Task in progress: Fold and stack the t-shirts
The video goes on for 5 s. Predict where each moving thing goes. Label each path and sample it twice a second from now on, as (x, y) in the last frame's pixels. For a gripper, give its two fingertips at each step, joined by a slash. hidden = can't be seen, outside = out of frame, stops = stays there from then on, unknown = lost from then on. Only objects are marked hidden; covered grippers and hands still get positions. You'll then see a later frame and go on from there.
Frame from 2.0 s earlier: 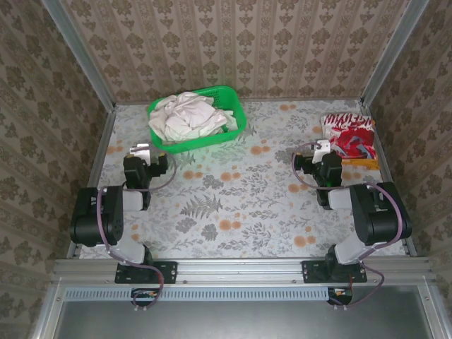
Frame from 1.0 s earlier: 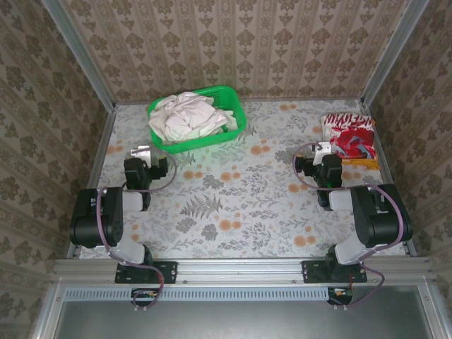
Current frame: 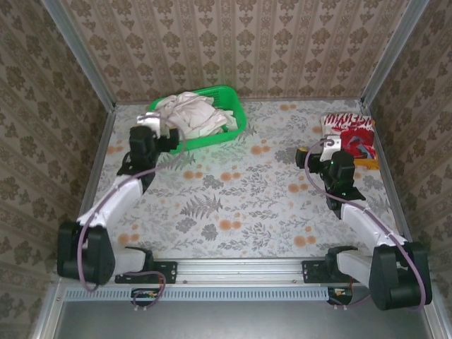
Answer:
green plastic basket: (197, 119) (197, 119) (184, 124) (172, 128) (170, 129) (168, 128) (157, 123) (143, 115) (142, 109) stops
white t-shirt: (190, 117) (190, 117) (180, 122) (168, 126) (165, 125) (163, 124) (152, 120) (138, 111) (137, 105) stops
beige t-shirt: (195, 121) (195, 121) (184, 126) (171, 130) (169, 130) (167, 129) (156, 124) (142, 115) (141, 109) stops
robot's left gripper: (144, 128)/(171, 128) (175, 134)/(187, 133) (152, 139)/(160, 136) (141, 142)/(151, 138) (193, 123)/(213, 122) (214, 141)/(220, 141) (202, 135)/(207, 136) (184, 126)/(188, 126) (184, 121)/(189, 122) (176, 113)/(195, 116) (145, 105)/(168, 103)
robot's right gripper: (301, 148)/(327, 147) (291, 156)/(315, 154) (284, 162)/(307, 159) (277, 162)/(300, 158) (274, 162)/(297, 158) (275, 166)/(298, 163) (271, 170)/(293, 166) (266, 167)/(287, 163) (262, 168)/(284, 163) (260, 169)/(281, 164) (256, 171)/(277, 164)

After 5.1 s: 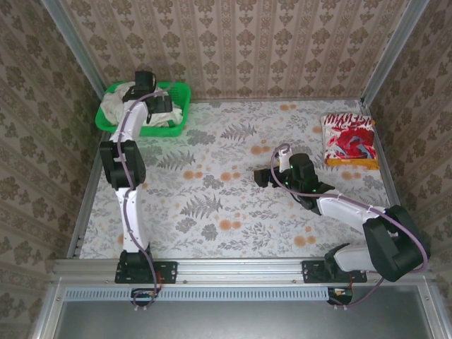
white t-shirt: (140, 106) (140, 106) (147, 97) (160, 90) (173, 86) (204, 116) (240, 158) (248, 179) (247, 183) stops
robot's left gripper: (144, 107)/(166, 106) (159, 110)/(159, 110) (153, 64)/(153, 64) (154, 29)/(154, 29) (172, 24)/(172, 25) (205, 32)/(206, 32) (250, 103)/(250, 103) (245, 136)/(267, 145) (187, 170)/(211, 166) (200, 175)/(213, 173) (211, 170)/(211, 170)
robot's right gripper: (256, 171)/(277, 164) (256, 171)/(277, 164) (253, 168)/(274, 162) (250, 170)/(271, 164) (250, 173)/(270, 166) (246, 173)/(266, 166) (271, 178)/(293, 170) (278, 188)/(300, 183) (276, 167)/(298, 169) (275, 151)/(292, 156) (273, 145)/(273, 145)

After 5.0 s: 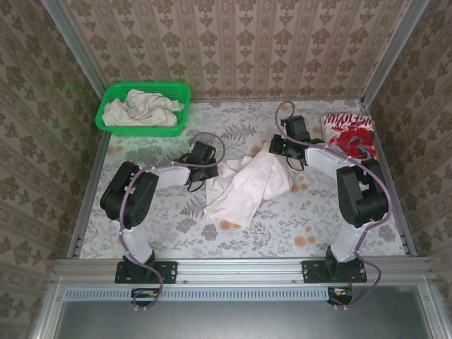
white t-shirt: (248, 182) (243, 165) (236, 121) (255, 138) (235, 126) (241, 163) (240, 164) (242, 162) (246, 158) (242, 157) (242, 157)
robot's left gripper: (211, 170)/(211, 170) (201, 148)/(201, 148) (157, 91)/(157, 91) (159, 97)/(159, 97) (160, 98)/(161, 98) (157, 166)/(180, 155) (158, 167)/(178, 158) (175, 176)/(184, 172) (205, 196)/(215, 192) (184, 178)/(203, 169) (184, 185)/(195, 179)
robot's right gripper: (273, 145)/(273, 145) (280, 120)/(280, 120) (312, 75)/(312, 75) (320, 87)/(320, 87) (302, 87)/(302, 87) (300, 137)/(323, 144) (267, 183)/(287, 186) (272, 182)/(285, 187) (281, 148)/(292, 155) (272, 129)/(287, 136) (240, 155)/(256, 155)

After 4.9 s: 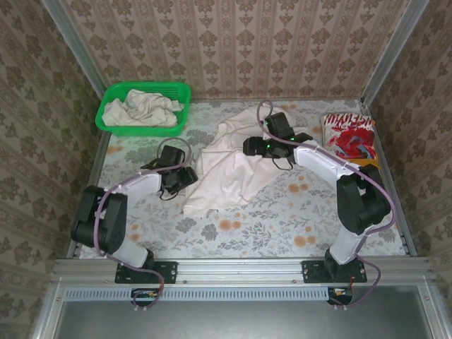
white t-shirt: (242, 157) (242, 157) (242, 157) (246, 163) (252, 169) (256, 174) (263, 172) (265, 169) (265, 167) (260, 158) (258, 158)
robot's left gripper: (181, 186)/(193, 179) (188, 182)/(189, 182) (190, 180)/(190, 180) (188, 177)/(188, 177) (182, 180)/(182, 180) (170, 196)/(175, 194) (166, 183)/(185, 174) (190, 174)/(205, 169) (192, 166)/(192, 166) (174, 158)/(174, 158) (175, 155)/(175, 155)
robot's right gripper: (247, 148)/(263, 149) (236, 192)/(251, 190) (245, 199)/(245, 199) (283, 191)/(283, 191) (321, 198)/(321, 198) (339, 178)/(339, 178) (348, 158)/(348, 158) (348, 151)/(348, 151) (346, 144)/(346, 144) (338, 133)/(338, 133) (268, 138)/(288, 135)

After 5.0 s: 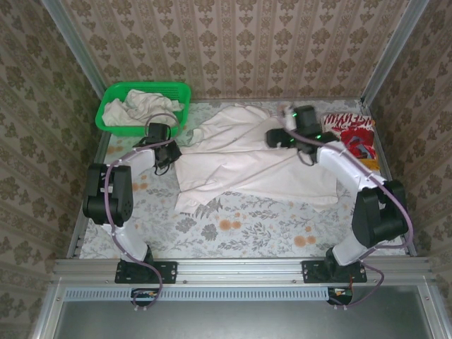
white t-shirt: (258, 158) (258, 159) (258, 159) (257, 160) (254, 163) (253, 163) (253, 163) (252, 164) (251, 167) stops
robot's left gripper: (175, 155)/(175, 155) (177, 158)/(177, 158) (178, 159)/(178, 158) (176, 158)/(176, 158) (168, 161)/(180, 153) (169, 186)/(187, 176) (175, 217)/(187, 211) (179, 217)/(190, 211) (180, 216)/(180, 216) (177, 214)/(177, 214) (177, 214)/(177, 214)
robot's right gripper: (270, 137)/(290, 135) (206, 208)/(213, 192) (206, 200)/(206, 199) (217, 204)/(217, 204) (226, 220)/(235, 200) (278, 180)/(301, 181) (283, 184)/(305, 188) (280, 184)/(302, 188) (283, 183)/(305, 187) (319, 196)/(335, 208) (328, 199)/(338, 209)

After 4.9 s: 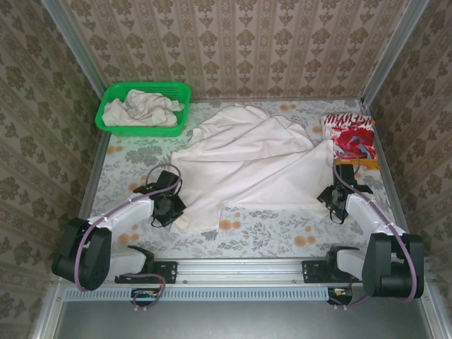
white t-shirt: (251, 167) (248, 167) (246, 160) (241, 166) stops
robot's left gripper: (177, 214)/(177, 214) (170, 211)/(170, 211) (164, 199)/(164, 199) (156, 202)/(156, 202) stops
robot's right gripper: (325, 200)/(338, 211) (334, 199)/(334, 199) (333, 161)/(333, 161) (307, 192)/(309, 193) (306, 215)/(317, 226) (310, 217)/(318, 227) (315, 225)/(316, 226) (311, 215)/(317, 222) (308, 208)/(315, 217) (307, 211)/(316, 224) (311, 218)/(319, 225)

